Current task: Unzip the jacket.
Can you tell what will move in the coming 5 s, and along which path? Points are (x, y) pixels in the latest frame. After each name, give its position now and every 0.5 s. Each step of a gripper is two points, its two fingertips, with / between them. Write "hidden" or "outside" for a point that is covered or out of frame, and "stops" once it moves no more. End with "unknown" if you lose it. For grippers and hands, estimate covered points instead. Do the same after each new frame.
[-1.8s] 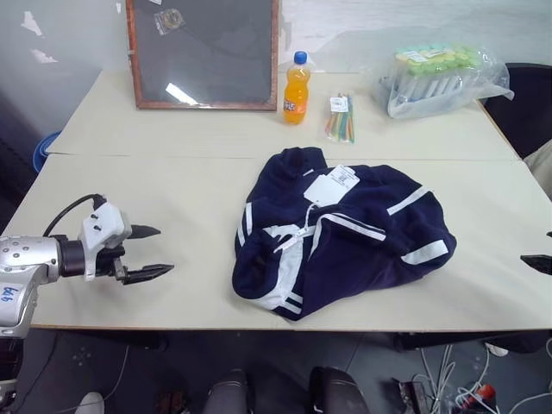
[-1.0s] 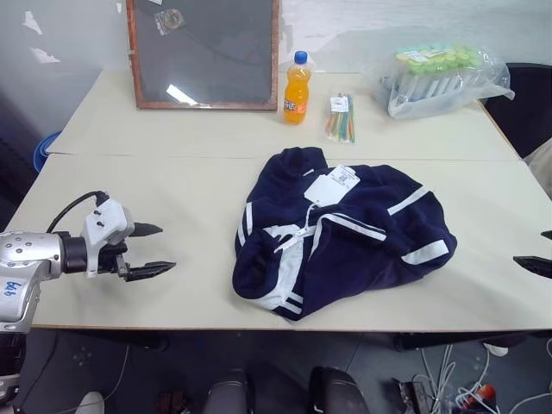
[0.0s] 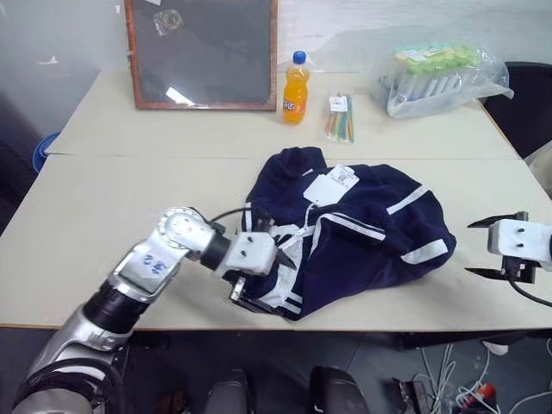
navy jacket with white stripes: (336, 233) (336, 233) (336, 233) (336, 238) (334, 246) (327, 252) stops
white paper zipper tag: (332, 185) (332, 185) (332, 185) (336, 190) (342, 199) (344, 206) stops
wood-framed blackboard: (206, 48) (206, 48) (206, 48) (206, 48) (209, 49) (213, 50) (213, 50) (213, 50) (213, 50) (213, 50) (213, 68)
left gripper: (297, 269)/(283, 315) (302, 283)/(292, 313) (307, 296)/(300, 311) (285, 299)/(281, 307) (249, 292)/(246, 299) (227, 280)/(224, 287) (224, 282)/(214, 310) (227, 225)/(229, 265) (235, 212)/(239, 251) (242, 213)/(244, 250) (244, 212)/(246, 249)
right gripper: (467, 227)/(464, 268) (453, 227)/(451, 262) (439, 227)/(439, 257) (438, 246)/(439, 263) (437, 280)/(437, 287) (423, 303)/(423, 309) (418, 286)/(419, 325) (402, 220)/(396, 268) (361, 217)/(356, 260) (326, 237)/(324, 268) (330, 276)/(331, 285)

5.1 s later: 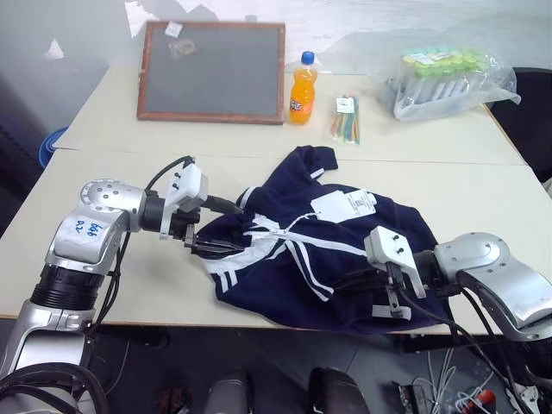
white paper zipper tag: (344, 206) (344, 206) (344, 206) (344, 206) (344, 206) (342, 206) (337, 204) (334, 202) (331, 199) (337, 198) (352, 198)
wood-framed blackboard: (213, 72) (215, 94) (216, 98) (216, 98) (216, 98) (213, 98) (207, 98) stops
left gripper: (244, 212)/(246, 249) (248, 215)/(248, 254) (252, 216)/(250, 254) (254, 217)/(252, 256) (255, 218)/(252, 257) (255, 215)/(253, 253) (258, 205)/(257, 244) (258, 203)/(258, 241) (258, 200)/(258, 238) (263, 208)/(262, 243) (266, 215)/(264, 246)
right gripper: (332, 284)/(333, 289) (338, 248)/(336, 277) (330, 259)/(328, 289) (346, 294)/(345, 310) (350, 295)/(346, 330) (347, 251)/(344, 302) (353, 177)/(346, 218) (338, 186)/(335, 214) (323, 195)/(324, 210) (329, 200)/(329, 207) (348, 198)/(347, 205)

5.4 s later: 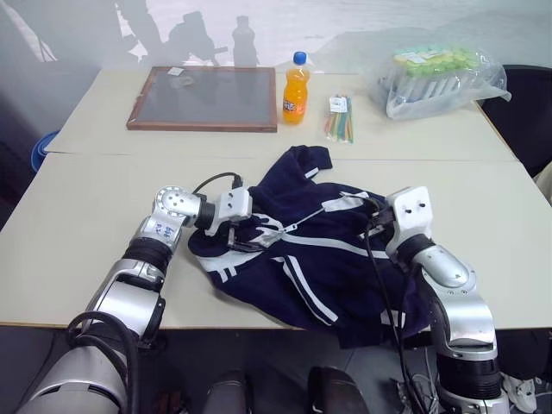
white paper zipper tag: (364, 198) (354, 196) (345, 196) (358, 205) (353, 214) (327, 214) (330, 215) (334, 216) (350, 209) (398, 210) (434, 216)
left gripper: (269, 221)/(266, 248) (271, 223)/(268, 246) (274, 237)/(270, 246) (274, 238)/(271, 245) (272, 224)/(271, 237) (274, 218)/(274, 232) (273, 228)/(271, 234) (266, 230)/(264, 236) stops
right gripper: (364, 198)/(362, 203) (344, 192)/(343, 196) (337, 193)/(335, 197) (349, 201)/(348, 206) (344, 213)/(342, 217) (318, 215)/(316, 220) (322, 216)/(321, 220) (327, 216)/(325, 221) (347, 208)/(345, 212) (394, 206)/(392, 211) outside

